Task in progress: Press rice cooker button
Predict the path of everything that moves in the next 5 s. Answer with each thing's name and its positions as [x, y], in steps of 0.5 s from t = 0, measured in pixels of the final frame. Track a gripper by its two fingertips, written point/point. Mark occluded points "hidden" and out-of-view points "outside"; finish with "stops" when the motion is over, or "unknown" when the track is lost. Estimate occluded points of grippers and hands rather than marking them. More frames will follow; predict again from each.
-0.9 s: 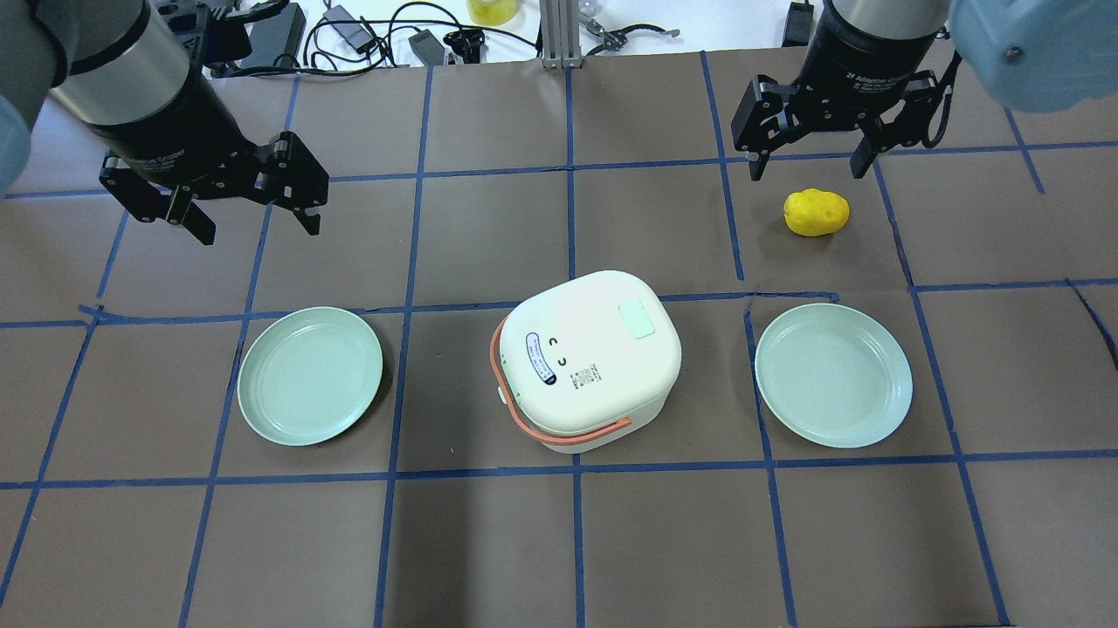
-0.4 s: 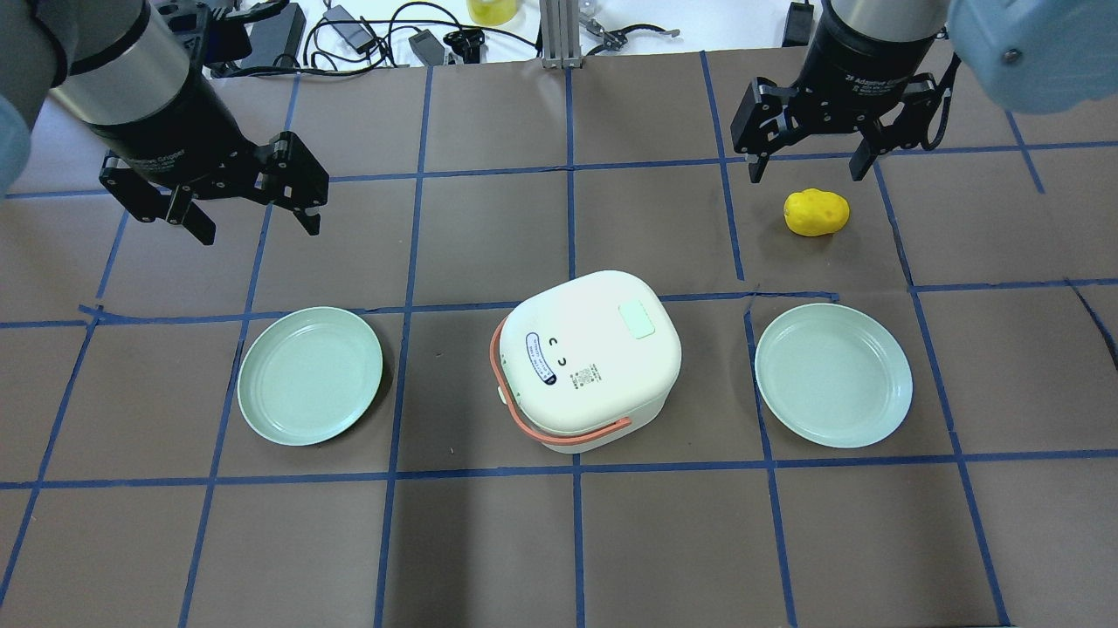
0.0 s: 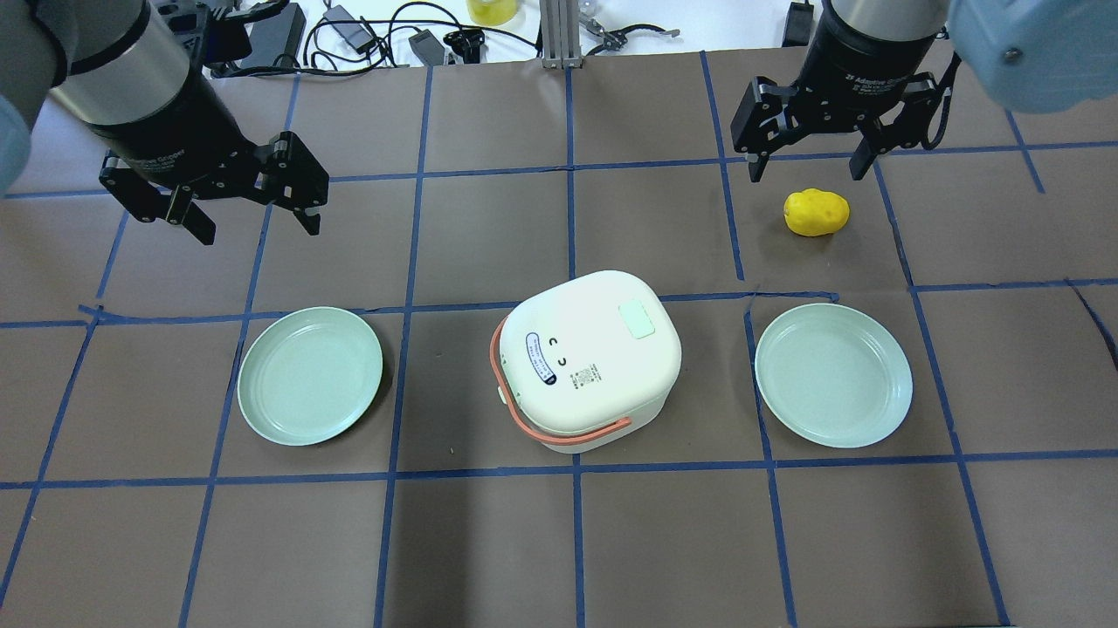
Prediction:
robot's right gripper: [759, 163]/[853, 161] [764, 158]/[860, 155] [764, 166]/[859, 164] [760, 173]/[851, 171] [761, 188]/[805, 188] [728, 227]/[732, 227] [689, 277]/[689, 277] [661, 304]/[661, 304] [646, 317]/[646, 317] stops

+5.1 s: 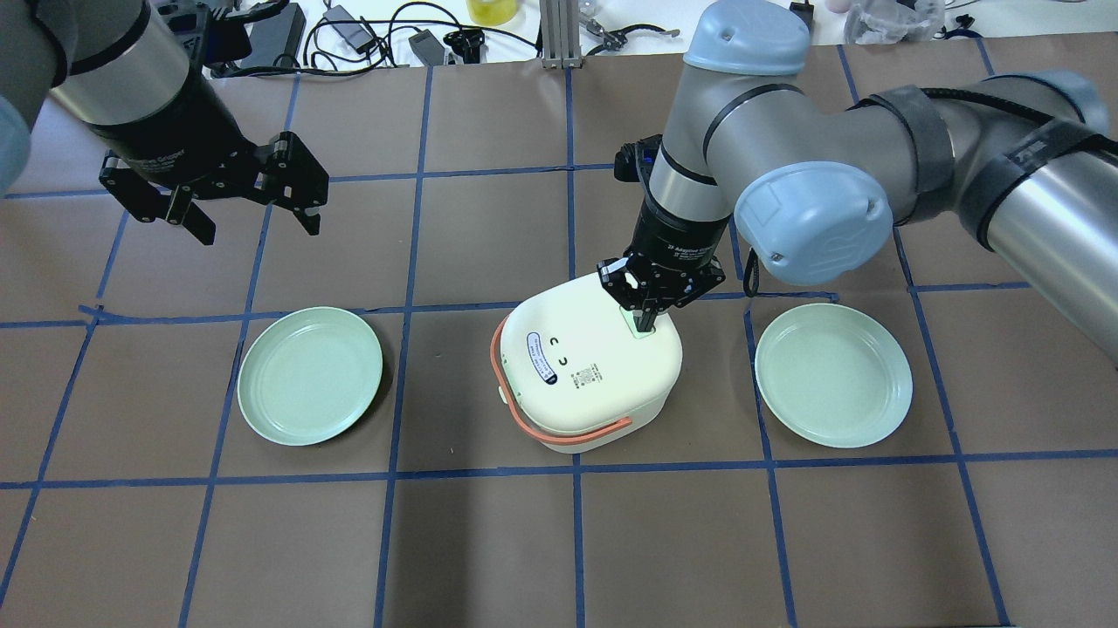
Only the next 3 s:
white rice cooker lid: [590, 351] [590, 351] [562, 347] [529, 342] [515, 340] stops
robot's right gripper: [643, 324]/[643, 324] [642, 318]/[642, 318] [634, 256]/[641, 257] [659, 178]/[737, 189] [721, 169]/[810, 170] [745, 173]/[836, 170] [751, 178]/[844, 174]

